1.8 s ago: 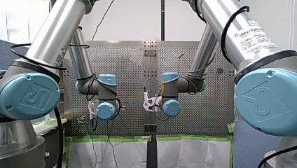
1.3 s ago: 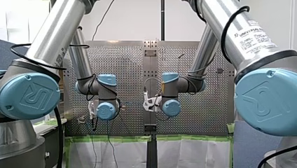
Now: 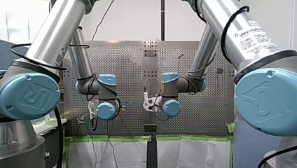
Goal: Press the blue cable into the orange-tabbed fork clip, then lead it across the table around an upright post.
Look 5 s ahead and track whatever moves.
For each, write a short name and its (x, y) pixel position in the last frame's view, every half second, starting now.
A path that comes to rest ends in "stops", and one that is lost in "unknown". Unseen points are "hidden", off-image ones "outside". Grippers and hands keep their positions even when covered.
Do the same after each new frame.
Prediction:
robot's left gripper: (117, 102) (117, 102) (117, 102) (117, 102) (117, 102) (117, 102) (117, 103) (114, 105) (116, 100) (113, 96) (112, 98)
robot's right gripper: (159, 99) (159, 99) (159, 99) (159, 99) (159, 99) (159, 99) (158, 97) (159, 92) (157, 83) (151, 80) (152, 91)

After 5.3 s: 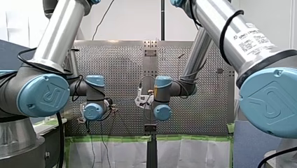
blue cable: (103, 138) (103, 140) (100, 143) stops
robot's left gripper: (110, 103) (108, 105) (106, 112) (107, 112) (107, 112) (107, 111) (106, 117) (106, 115) stops
robot's right gripper: (151, 95) (149, 103) (146, 116) (148, 125) (148, 115) (149, 113) (146, 113) (147, 112) (147, 112) (149, 111) (151, 115)

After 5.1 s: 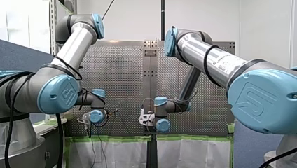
blue cable: (101, 144) (102, 144) (100, 143) (100, 143) (99, 143) (105, 142) (111, 142) stops
robot's left gripper: (106, 114) (106, 115) (106, 114) (107, 112) (105, 114) (107, 119) (107, 120) (106, 116) (109, 113) stops
robot's right gripper: (151, 115) (151, 115) (156, 113) stops

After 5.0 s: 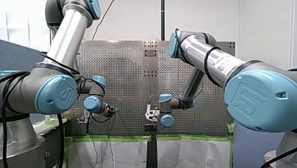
robot's left gripper: (111, 112) (110, 113) (113, 112) (120, 110) (121, 105) (122, 110) (120, 108) (122, 109) (123, 109) (123, 111) (125, 111)

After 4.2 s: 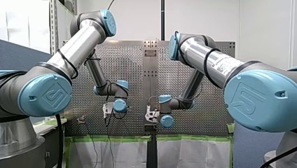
blue cable: (110, 142) (110, 142) (109, 142) (109, 142) (108, 142) (112, 138) (111, 133) (109, 129) (111, 125) (111, 122) (113, 118)
robot's left gripper: (123, 108) (123, 114) (125, 110) (122, 110) (123, 111) (124, 106) (131, 94) (130, 82) (129, 73) (130, 61) (131, 54)
robot's right gripper: (157, 113) (157, 113) (157, 113) (157, 113) (157, 114) (157, 107) (155, 95) (155, 80) (156, 64) (157, 60) (160, 48)

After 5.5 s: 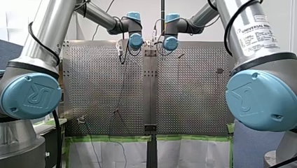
blue cable: (114, 116) (115, 113) (116, 110) (117, 109) (119, 107) (120, 105) (120, 106) (120, 106) (120, 107) (119, 108) (118, 109)
robot's left gripper: (135, 46) (140, 42) (147, 40) (156, 40) (160, 38) (164, 38) (165, 40) (166, 41) (168, 48) (168, 50) (169, 57)
robot's right gripper: (165, 42) (172, 38) (178, 37) (185, 36) (191, 36) (194, 37) (197, 37) (200, 38) (201, 42) (203, 47) (203, 51)

